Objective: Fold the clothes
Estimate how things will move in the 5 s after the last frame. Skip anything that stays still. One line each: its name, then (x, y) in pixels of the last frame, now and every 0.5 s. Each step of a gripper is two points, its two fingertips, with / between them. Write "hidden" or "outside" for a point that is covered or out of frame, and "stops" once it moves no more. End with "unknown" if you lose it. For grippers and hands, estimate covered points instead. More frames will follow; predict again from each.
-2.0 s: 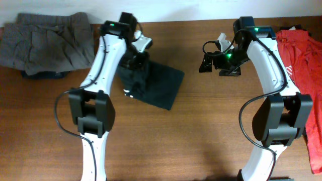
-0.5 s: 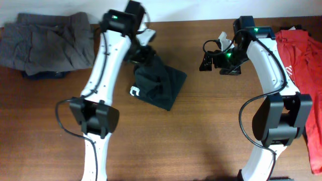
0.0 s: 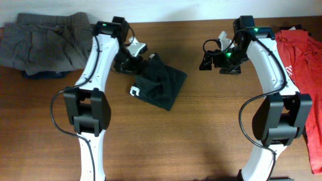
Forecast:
black Nike T-shirt: (159, 83) (160, 86) (162, 89) (162, 88) (162, 86) (162, 86) (163, 86) (164, 84) stops
robot's left gripper: (132, 74)/(147, 77) (162, 85)/(162, 85) (179, 93)/(189, 99) (139, 71)/(151, 70) (132, 77)/(146, 74) (147, 81)/(156, 80) (157, 64)/(157, 64) (177, 66)/(179, 66) (173, 65)/(183, 67) (159, 71)/(165, 72) (169, 85)/(169, 85)

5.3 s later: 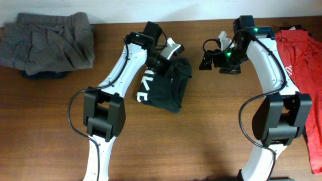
robot's left gripper: (179, 75)/(179, 75) (182, 79)/(182, 79) (180, 82)/(180, 82) (173, 90)/(173, 90) (175, 90)/(175, 90) (181, 63)/(181, 64) (180, 73)/(181, 73) (148, 53)/(159, 55) (139, 75)/(150, 78) (136, 78)/(151, 78) (149, 81)/(164, 81)

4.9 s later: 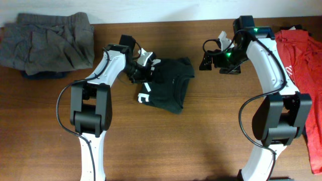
black Nike T-shirt: (166, 84) (167, 84) (176, 87) (175, 81) (149, 63) (124, 45) (108, 32) (104, 25) (100, 18) (82, 18) (65, 18)
robot's left gripper: (149, 81)/(164, 81) (146, 81)/(161, 80) (163, 88)/(168, 87) (164, 77)/(165, 77) (139, 52)/(139, 52) (106, 41)/(107, 41) (91, 22)/(92, 22) (91, 15)/(92, 15) (86, 5)/(87, 5) (60, 9)/(61, 9) (49, 8)/(50, 7)

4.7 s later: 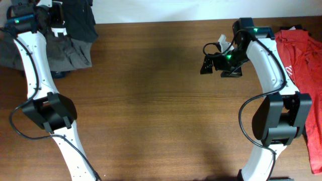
black Nike T-shirt: (74, 18) (58, 18) (44, 18) (45, 16) (42, 16) (43, 24) (44, 31) (42, 33) (41, 33) stops
robot's left gripper: (57, 8)/(58, 8) (42, 7)/(43, 7) (25, 9)/(26, 9) (32, 4)/(33, 3) (24, 7)/(25, 6) (34, 23)/(34, 22) (41, 38)/(43, 32) (27, 51)/(31, 39) (30, 54)/(36, 38) (51, 51)/(59, 37) (50, 59)/(58, 47)

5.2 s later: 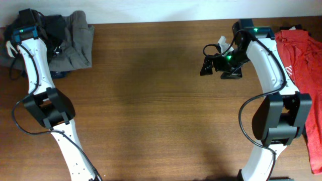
robot's left gripper: (49, 60)/(57, 47) (38, 57)/(45, 42) (51, 56)/(53, 53) (55, 49)/(55, 48) (56, 54)/(65, 38) (39, 62)/(48, 47) (39, 67)/(47, 50) (27, 68)/(31, 50) (34, 69)/(37, 51) (30, 69)/(31, 52) (28, 66)/(28, 53)

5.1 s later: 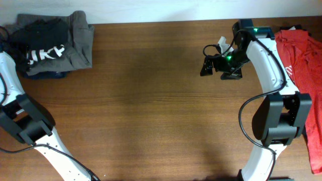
black Nike T-shirt: (40, 40) (40, 40) (40, 40) (38, 41) (37, 42) (37, 43) (37, 44) stops
robot's left gripper: (30, 66)/(30, 52) (35, 67)/(33, 51) (32, 64)/(30, 52) (26, 59)/(26, 59) (19, 56)/(19, 55) (21, 61)/(27, 50) (20, 22)/(27, 19) (23, 37)/(28, 35) (26, 38)/(31, 36) (45, 25)/(50, 24) (50, 40)/(54, 39)

